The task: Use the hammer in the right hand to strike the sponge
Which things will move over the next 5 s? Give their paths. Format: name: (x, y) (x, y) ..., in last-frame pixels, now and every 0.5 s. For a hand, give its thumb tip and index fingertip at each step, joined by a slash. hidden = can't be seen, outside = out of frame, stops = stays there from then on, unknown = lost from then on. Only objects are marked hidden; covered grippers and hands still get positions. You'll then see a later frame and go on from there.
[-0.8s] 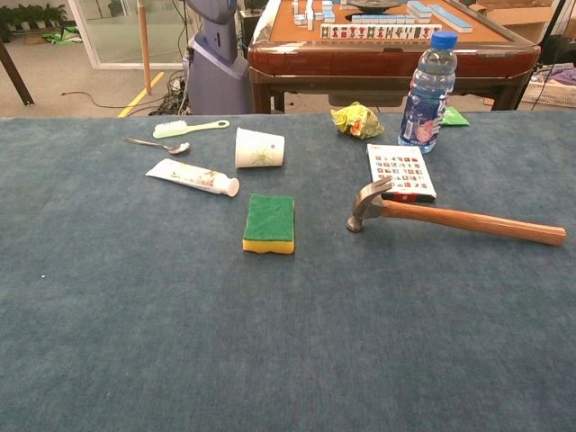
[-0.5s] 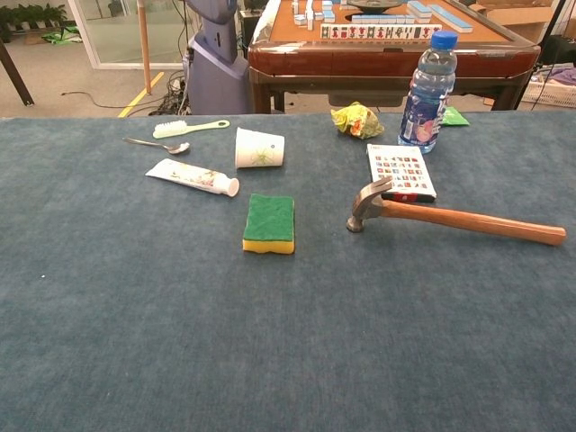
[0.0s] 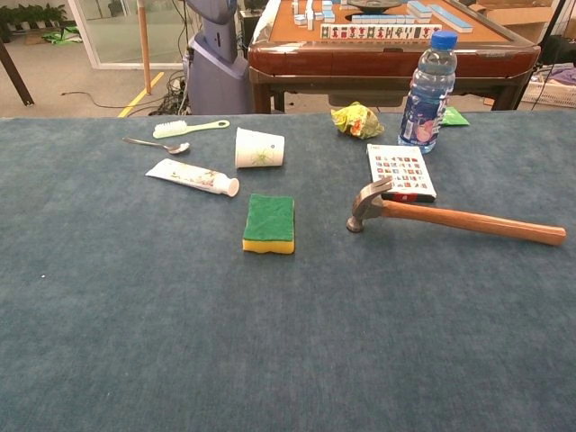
claw hammer with wooden handle: (450, 217) (450, 217) (450, 217) (450, 217) (450, 217) (450, 218) (450, 218) (452, 214) (450, 205) (445, 194) (433, 184)
right five-fingered robot hand: outside (480, 204)/(453, 173) (456, 217)/(432, 187) (425, 225)/(406, 202) (413, 224)/(397, 212) (412, 223)/(397, 221) (417, 223)/(401, 223) (422, 219)/(407, 224) (422, 211)/(406, 217) (418, 200)/(402, 205) (409, 191)/(392, 198)

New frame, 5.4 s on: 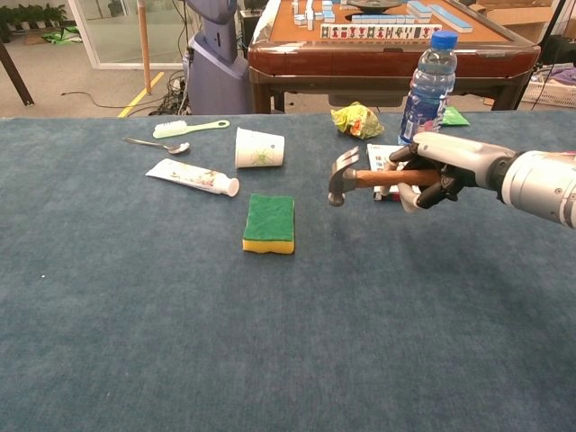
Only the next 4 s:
claw hammer with wooden handle: (423, 177) (392, 158) (368, 164) (360, 190) (364, 157) (361, 171) (372, 178) (418, 152) (449, 185)
right five-fingered robot hand: (401, 185)/(384, 193) (370, 166)/(353, 175) (347, 171)/(330, 181) (338, 199)/(324, 209) (333, 160)/(315, 169) (335, 175)/(317, 183) (347, 184)/(330, 192) (390, 156)/(369, 164) (422, 192)/(403, 199)

